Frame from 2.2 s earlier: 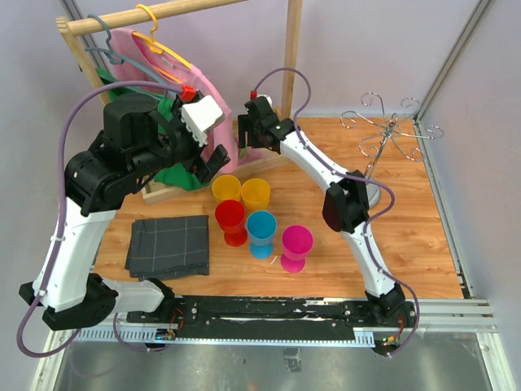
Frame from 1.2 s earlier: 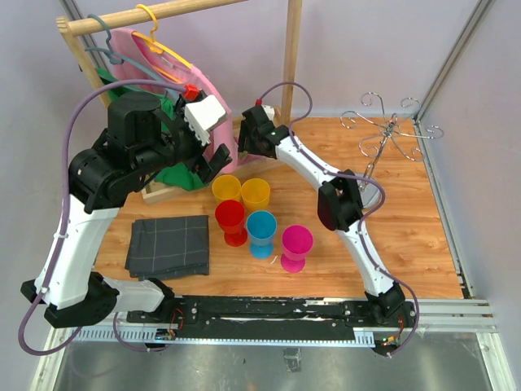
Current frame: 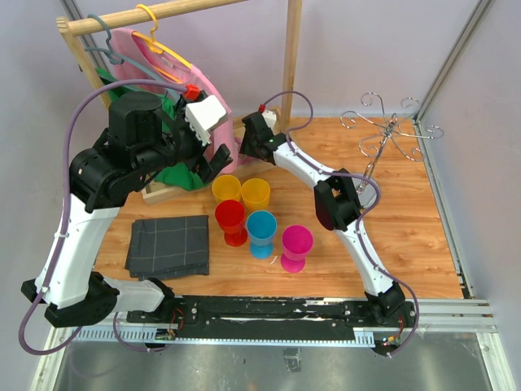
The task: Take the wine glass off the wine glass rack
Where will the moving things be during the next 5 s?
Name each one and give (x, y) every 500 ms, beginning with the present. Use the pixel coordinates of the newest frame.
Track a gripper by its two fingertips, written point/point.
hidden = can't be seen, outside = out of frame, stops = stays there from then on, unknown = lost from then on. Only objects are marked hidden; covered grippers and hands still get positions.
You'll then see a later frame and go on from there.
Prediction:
green plastic wine glass: hidden hidden hidden (241, 127) (249, 115) (261, 105) (293, 110) (298, 128) (284, 139) (282, 135) (283, 131)
robot's left gripper: (211, 126)/(233, 158) (211, 127)/(234, 159) (212, 127)/(234, 159) (213, 128)/(235, 160) (215, 128)/(236, 161) (218, 130)/(239, 162) (223, 131)/(243, 164) (236, 127)/(254, 161) (250, 127)/(265, 163) (249, 129)/(265, 163) (260, 127)/(274, 159)
robot's right gripper: (244, 150)/(254, 152) (249, 149)/(249, 149) (256, 150)/(256, 150) (260, 138)/(261, 138) (273, 124)/(274, 124) (291, 114)/(291, 114) (337, 122)/(338, 122) (340, 139)/(341, 139) (320, 146)/(321, 146) (324, 138)/(325, 138) (323, 137)/(324, 137)

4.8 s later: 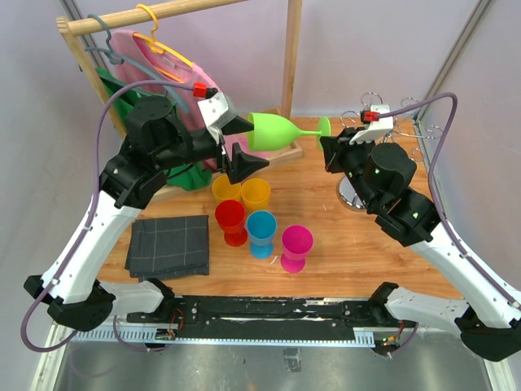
green plastic wine glass: (282, 132) (284, 130) (286, 127) (275, 132) (279, 148) (291, 182) (291, 192) (289, 203) (287, 207) stops
robot's left gripper: (255, 127)/(269, 161) (268, 133)/(274, 148) (275, 143)/(275, 143) (250, 151)/(250, 152) (269, 157)/(270, 158) (285, 189)/(286, 190) (289, 198)/(290, 199) (289, 210)/(289, 211) (289, 214)/(289, 215) (288, 211)/(289, 218) (291, 186)/(295, 205)
robot's right gripper: (323, 137)/(324, 137) (325, 136)/(326, 136) (319, 136)/(330, 135) (338, 138)/(376, 134) (362, 134)/(404, 134) (375, 140)/(417, 143) (377, 145)/(419, 149) (385, 148)/(426, 153) (386, 148)/(427, 154) (388, 149)/(429, 155) (382, 146)/(423, 151)

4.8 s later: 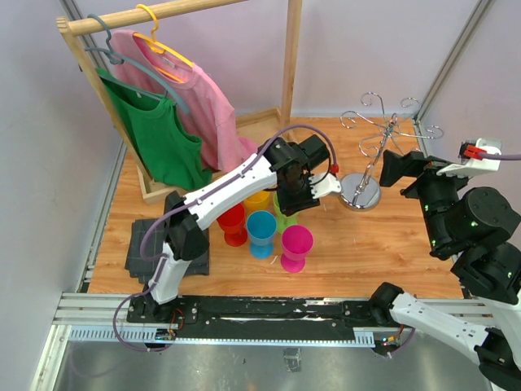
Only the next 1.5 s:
robot's left gripper: (288, 204)/(291, 216) (266, 141)/(277, 164) (156, 154)/(188, 172) (160, 182)/(193, 190)
robot's right gripper: (387, 149)/(427, 155) (388, 130)/(433, 136) (429, 98)/(475, 111) (421, 140)/(460, 154)

